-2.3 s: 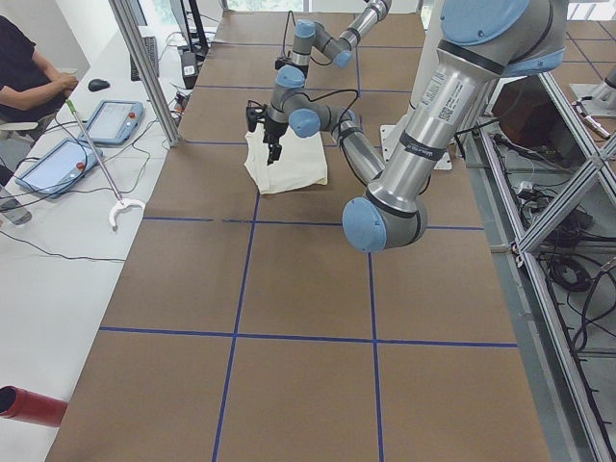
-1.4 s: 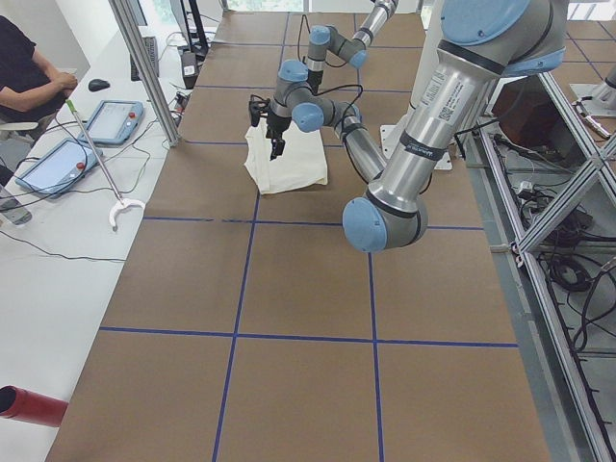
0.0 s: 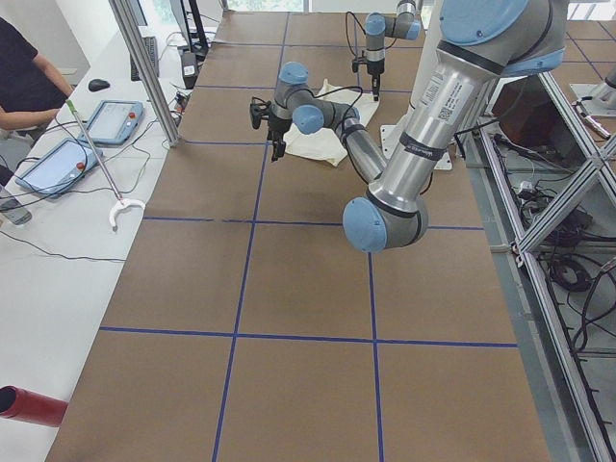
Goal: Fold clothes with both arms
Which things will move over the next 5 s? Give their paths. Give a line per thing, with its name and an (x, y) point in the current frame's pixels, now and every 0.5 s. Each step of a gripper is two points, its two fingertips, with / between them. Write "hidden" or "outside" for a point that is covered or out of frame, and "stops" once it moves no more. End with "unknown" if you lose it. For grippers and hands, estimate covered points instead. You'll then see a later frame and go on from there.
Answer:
cream cloth garment: (329, 123) (328, 123) (326, 123) (325, 123) (325, 124) (319, 131) (308, 139) (293, 145) (286, 148) stops
robot's left gripper: (274, 160)/(270, 141) (303, 161)/(295, 143) (340, 162)/(329, 148) (344, 167)/(336, 157) (337, 164)/(337, 163) (320, 168)/(320, 167) (276, 175)/(276, 175) (241, 168)/(241, 167) (229, 166)/(229, 163) (222, 167)/(221, 152) (240, 160)/(241, 141)
robot's right gripper: (377, 101)/(377, 100) (360, 96)/(363, 89) (341, 88)/(346, 83) (338, 88)/(343, 84) (338, 88)/(343, 84) (338, 88)/(343, 84) (338, 89)/(342, 84) (337, 90)/(342, 86) (336, 91)/(341, 87) (328, 98)/(333, 92) (320, 113)/(322, 103)

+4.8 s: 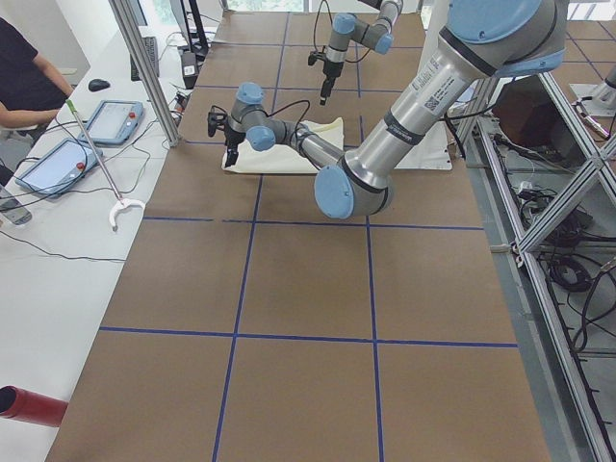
robot's left gripper: (229, 165)/(229, 146) (249, 154)/(250, 134) (251, 151)/(252, 131) (252, 152)/(253, 132) (253, 152)/(254, 132) (254, 152)/(255, 132) (257, 153)/(258, 134) (258, 152)/(259, 132) (258, 150)/(259, 131) (283, 159)/(279, 138) (331, 160)/(319, 143)
robot's right gripper: (322, 106)/(327, 98) (320, 123)/(320, 110) (327, 128)/(325, 114) (331, 129)/(329, 114) (332, 129)/(330, 115) (329, 124)/(326, 109) (325, 119)/(323, 103) (318, 114)/(315, 99) (297, 119)/(295, 104) (296, 117)/(294, 103) (305, 106)/(303, 95)

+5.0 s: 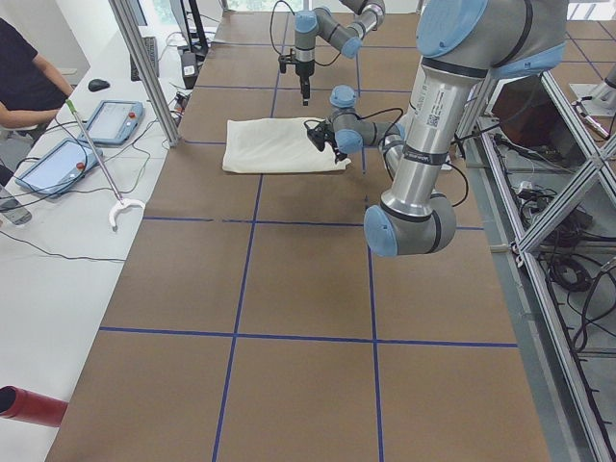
robot's left gripper: (334, 161)/(321, 145) (349, 166)/(334, 153) (351, 171)/(337, 158) (348, 173)/(338, 163) (345, 170)/(341, 167) (343, 167)/(343, 167) stops
robot's right gripper: (306, 106)/(303, 95) (306, 105)/(304, 94) (306, 105)/(304, 94) (306, 105)/(304, 94) (306, 105)/(304, 94) (306, 105)/(304, 94) (318, 110)/(321, 100) (331, 124)/(340, 113) (336, 131)/(345, 120) (333, 135)/(342, 124) (332, 136)/(341, 125)

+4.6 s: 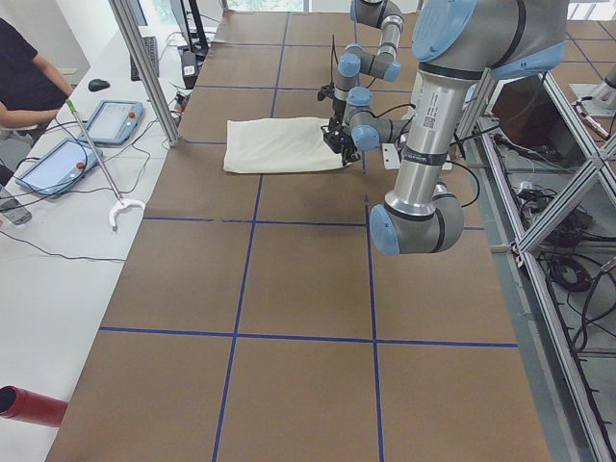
cream cloth garment: (285, 145) (285, 145) (285, 145) (285, 145) (285, 145) (285, 145) (285, 145) (285, 145) (285, 144) (288, 143) (299, 143)

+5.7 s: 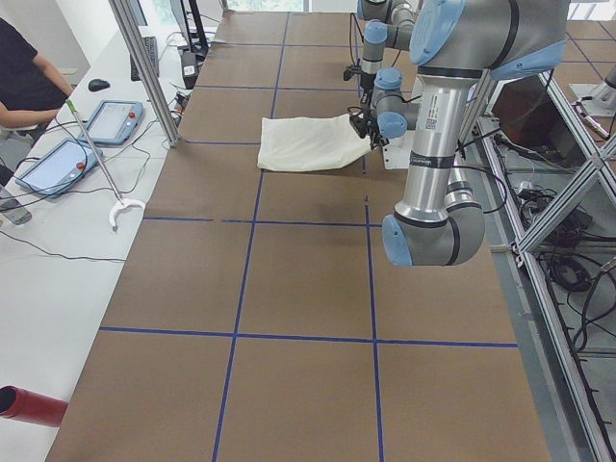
cream cloth garment: (315, 143) (310, 144) (306, 145) (300, 146) (293, 146) (286, 147) (282, 147) (281, 147) stops
robot's left gripper: (373, 147)/(373, 147) (373, 139)/(373, 139) (340, 130)/(339, 129) (308, 134)/(307, 133) (284, 148)/(284, 148) (276, 148)/(276, 147) (268, 152)/(267, 151) (250, 159)/(244, 147) (245, 164)/(238, 146) (279, 157)/(273, 137) (293, 158)/(287, 138)
robot's right gripper: (366, 118)/(366, 118) (357, 115)/(357, 114) (327, 109)/(327, 109) (296, 117)/(296, 117) (280, 125)/(280, 125) (272, 127)/(273, 127) (267, 127)/(267, 126) (252, 130)/(259, 125) (250, 127)/(260, 120) (250, 115)/(260, 106) (249, 99)/(259, 90)

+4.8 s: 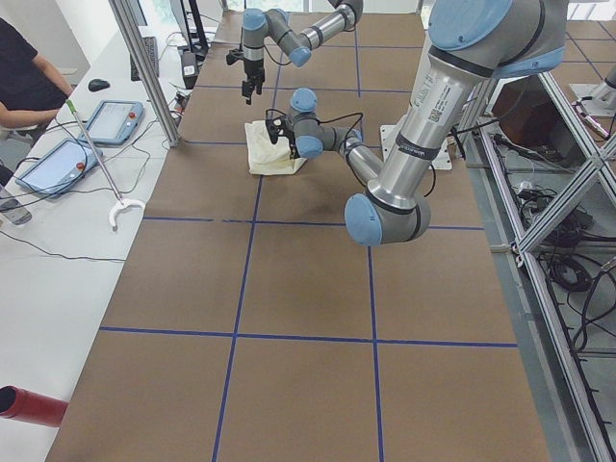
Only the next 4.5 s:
cream cloth garment: (277, 147) (277, 147) (277, 147) (280, 147) (289, 147) (299, 148) stops
robot's left gripper: (291, 156)/(285, 136) (294, 160)/(288, 140) (294, 160)/(289, 140) (303, 161)/(298, 142) (328, 159)/(324, 139) (340, 150)/(336, 130) (346, 148)/(343, 127) (356, 147)/(354, 126) (338, 151)/(336, 129) (318, 171)/(318, 147)
robot's right gripper: (250, 105)/(259, 95) (249, 95)/(258, 87) (249, 94)/(258, 86) (249, 94)/(259, 86) (250, 95)/(259, 86) (250, 95)/(259, 86) (250, 94)/(259, 86) (249, 94)/(259, 85) (254, 90)/(262, 81) (265, 77)/(271, 69)

